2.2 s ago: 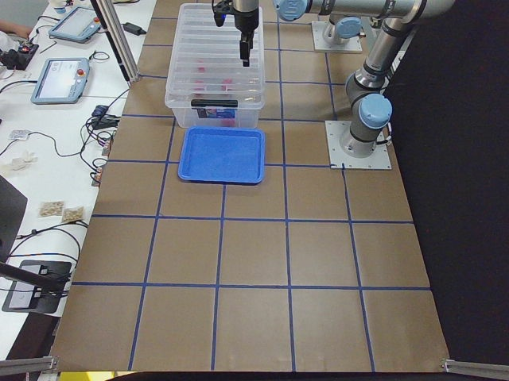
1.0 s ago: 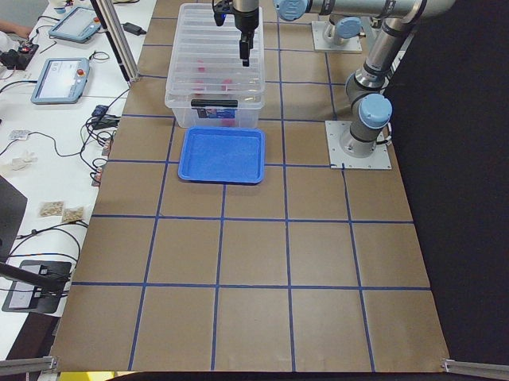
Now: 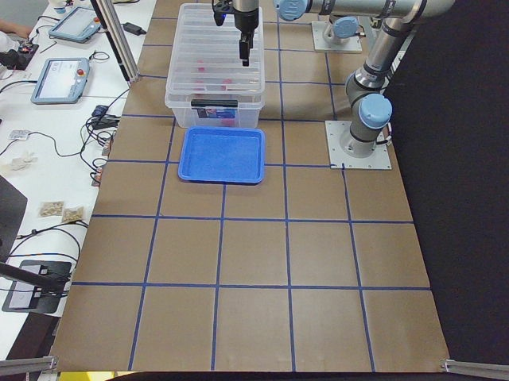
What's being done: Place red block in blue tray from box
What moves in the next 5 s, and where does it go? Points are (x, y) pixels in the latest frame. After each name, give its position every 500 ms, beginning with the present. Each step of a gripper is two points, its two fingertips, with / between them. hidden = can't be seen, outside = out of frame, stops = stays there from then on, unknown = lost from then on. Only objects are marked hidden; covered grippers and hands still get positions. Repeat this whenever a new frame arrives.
clear plastic box lid: (218, 49) (218, 49) (218, 46) (218, 41) (218, 34) (219, 27) (219, 23) (219, 20) stops
robot's left gripper: (246, 67)/(250, 50) (246, 69)/(250, 52) (245, 70)/(249, 54) (245, 71)/(249, 55) (243, 73)/(247, 57) (235, 84)/(239, 68) (231, 85)/(234, 70) (226, 93)/(229, 79) (226, 98)/(229, 85) (223, 104)/(227, 91) (222, 108)/(226, 95)
robot's right gripper: (222, 4)/outside (222, 10)/(221, 1) (222, 12)/(221, 2) (221, 9)/outside (221, 2)/outside outside outside outside outside outside outside

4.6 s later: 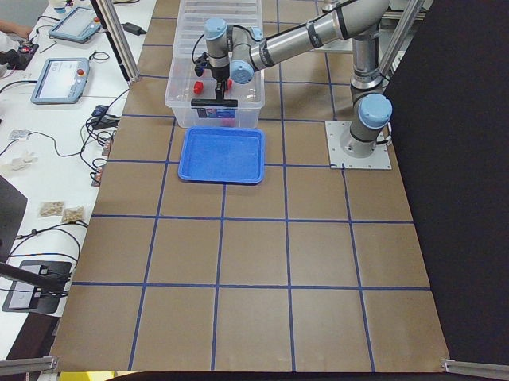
red block: hidden hidden hidden hidden hidden (220, 94) (218, 98) (216, 104) (219, 117) (222, 130) (224, 142)
robot's left gripper: (223, 104)/(227, 91) (222, 108)/(225, 96) (223, 113)/(226, 100) (225, 115)/(228, 107) (225, 112)/(226, 108) (223, 103)/(224, 99) (224, 86)/(225, 81) (219, 89)/(220, 84) (222, 124)/(223, 118) (228, 148)/(229, 142) (229, 158)/(230, 152)

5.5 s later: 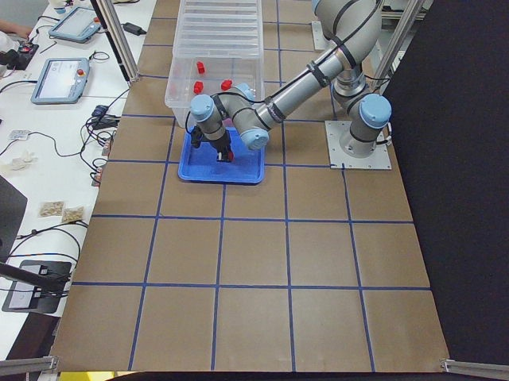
clear plastic box lid: (220, 16) (220, 16) (220, 16) (219, 17) (219, 23) (219, 28) (219, 34) (218, 45) (218, 48) stops
robot's left gripper: (230, 161)/(231, 155) (227, 165)/(230, 149) (224, 161)/(227, 142) (221, 143)/(224, 124) (224, 112)/(226, 94) (231, 82)/(233, 66) (239, 71)/(241, 55) stops
robot's right gripper: outside outside outside outside outside outside outside (218, 4)/outside (217, 7)/outside outside outside

